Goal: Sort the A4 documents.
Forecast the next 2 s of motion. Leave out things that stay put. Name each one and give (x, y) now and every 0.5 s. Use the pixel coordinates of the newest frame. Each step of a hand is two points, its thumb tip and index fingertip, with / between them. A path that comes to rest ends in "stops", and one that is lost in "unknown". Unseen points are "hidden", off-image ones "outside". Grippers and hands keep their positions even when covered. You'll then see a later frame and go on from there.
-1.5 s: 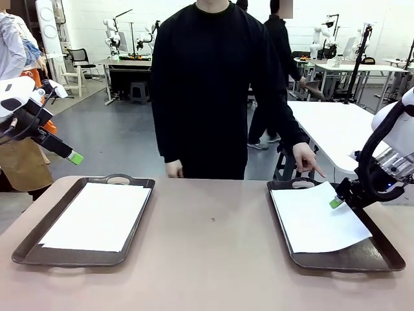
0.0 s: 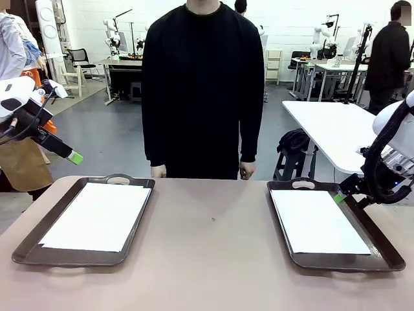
hand on the left: (164, 178)/(160, 183) (172, 180)/(168, 184) (180, 181)/(176, 186) (183, 181)/(179, 186) (134, 173)/(126, 175)
hand on the right: (242, 178)/(245, 180) (250, 180)/(253, 183) (257, 182)/(262, 185) (263, 183)/(268, 186) (295, 168)/(300, 169)

